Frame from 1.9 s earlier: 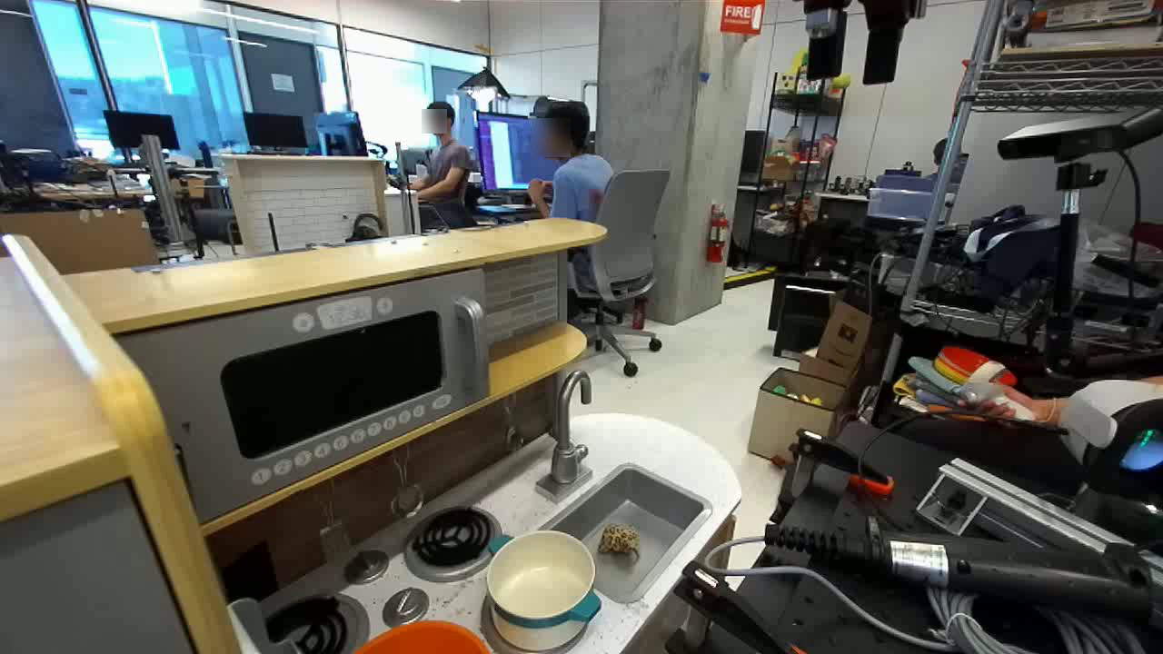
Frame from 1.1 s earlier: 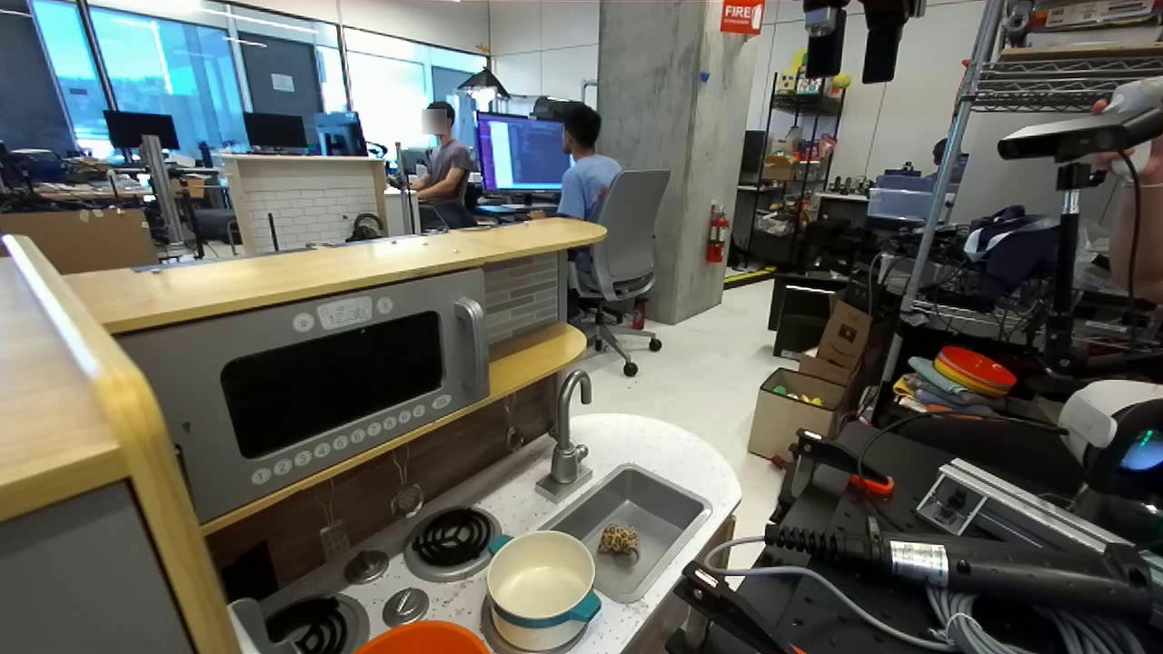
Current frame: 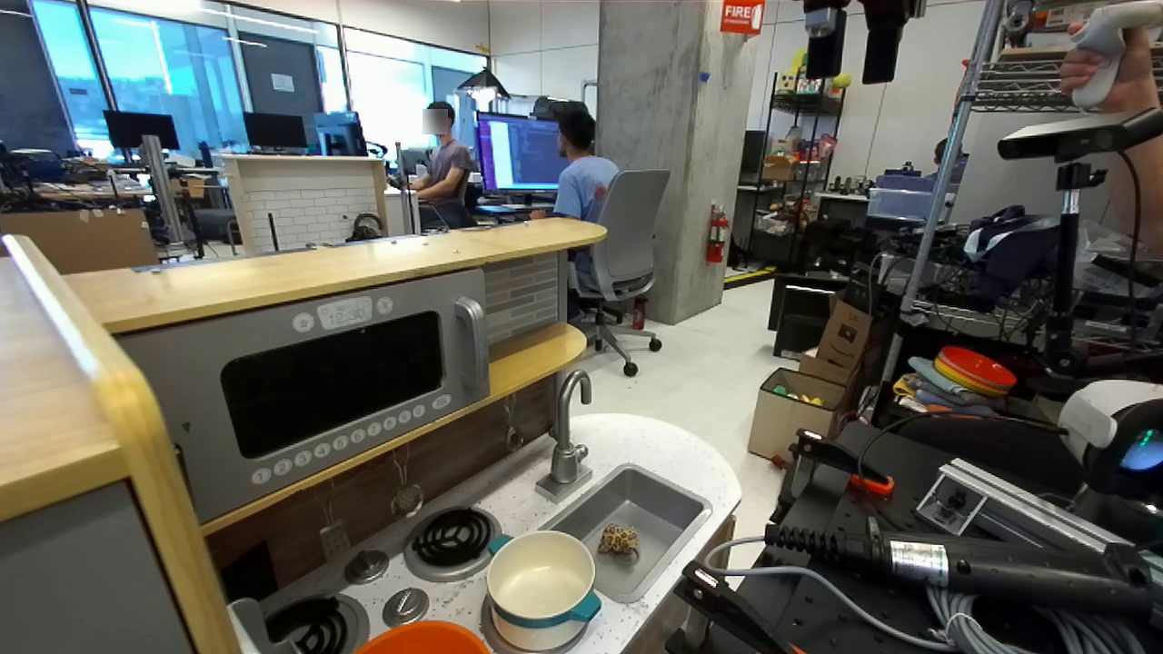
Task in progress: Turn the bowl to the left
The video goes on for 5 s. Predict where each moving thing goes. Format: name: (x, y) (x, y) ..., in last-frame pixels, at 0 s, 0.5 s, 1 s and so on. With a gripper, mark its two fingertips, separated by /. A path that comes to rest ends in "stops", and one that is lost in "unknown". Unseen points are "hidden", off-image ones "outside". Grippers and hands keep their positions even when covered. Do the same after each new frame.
gripper: (877, 82)/(826, 79) (863, 117)/(812, 119) (797, 232)/(747, 247) (745, 359)/(698, 387) (689, 438)/(641, 470) (635, 514)/(589, 555) (596, 550)/(549, 592) (580, 537)/(531, 574) (600, 519)/(552, 550) (601, 526)/(553, 560) (608, 520)/(561, 552)

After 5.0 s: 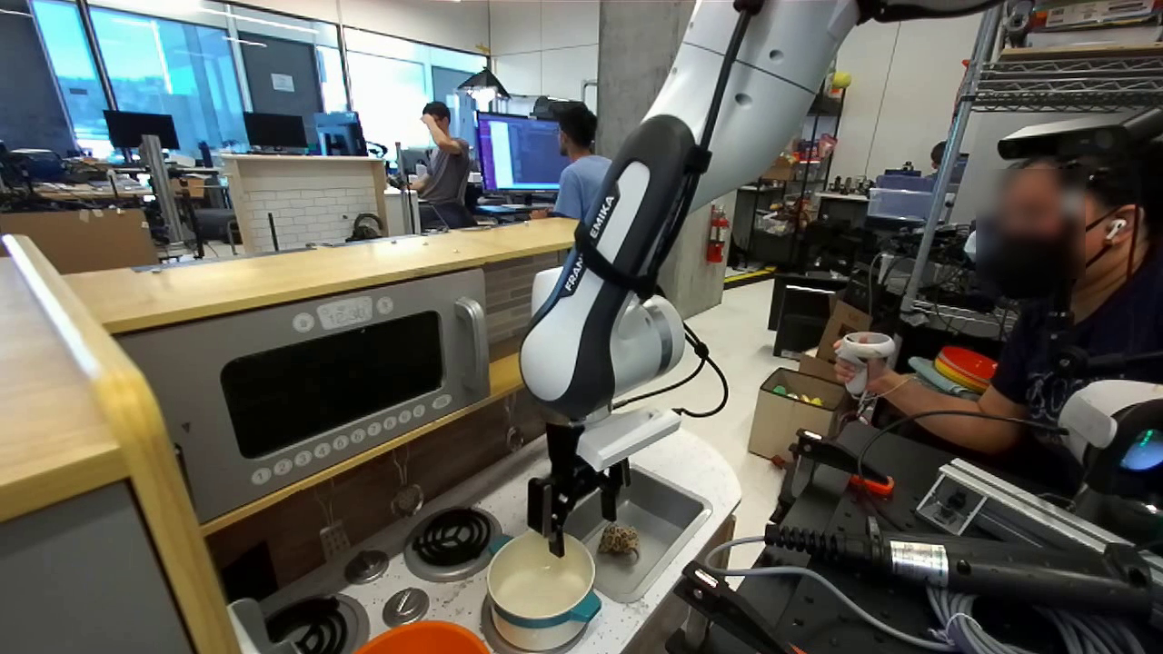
cream and teal pot: (541, 589) (541, 589) (541, 589) (550, 590) (558, 591) (565, 591) (560, 580) (556, 569) (553, 568) (552, 570) (549, 585)
gripper: (608, 520)/(561, 552) (602, 521)/(555, 555) (590, 545)/(564, 566) (574, 554)/(571, 557) (573, 562)/(571, 565) (576, 549)/(575, 552) (553, 523)/(554, 527) (543, 521)/(544, 524) (544, 525)/(545, 529) (545, 526)/(545, 530) (550, 542)/(555, 575)

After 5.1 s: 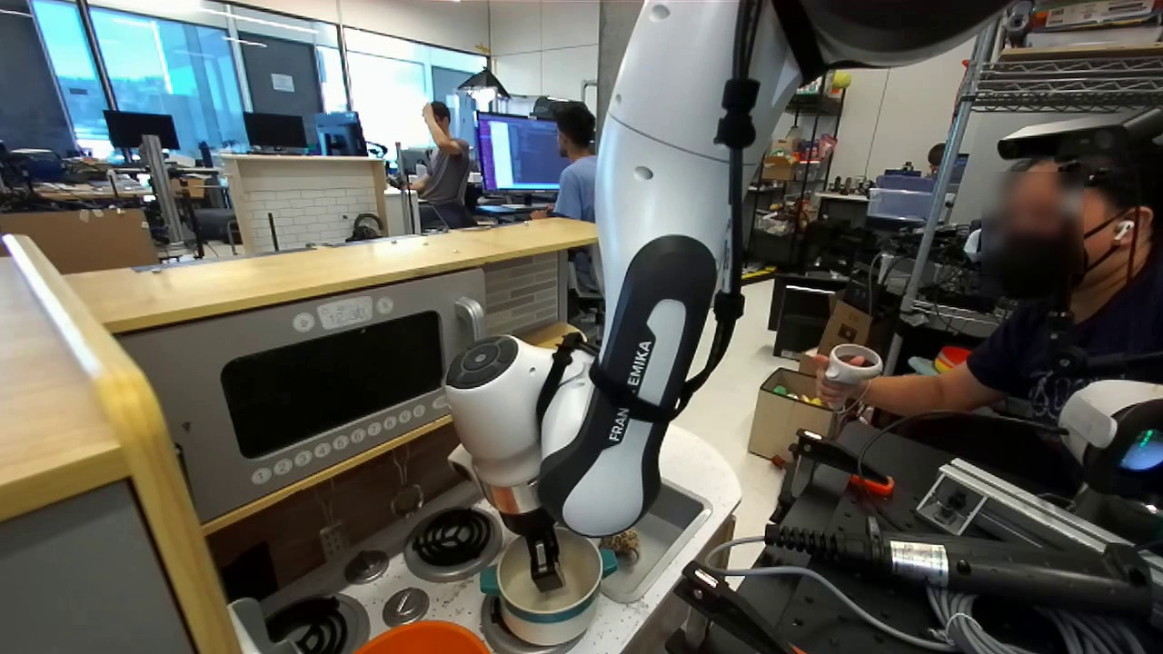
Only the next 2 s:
gripper: (550, 542)/(555, 578) (553, 513)/(551, 572) (609, 500)/(604, 555) (674, 489)/(667, 537) (727, 431)/(712, 464)

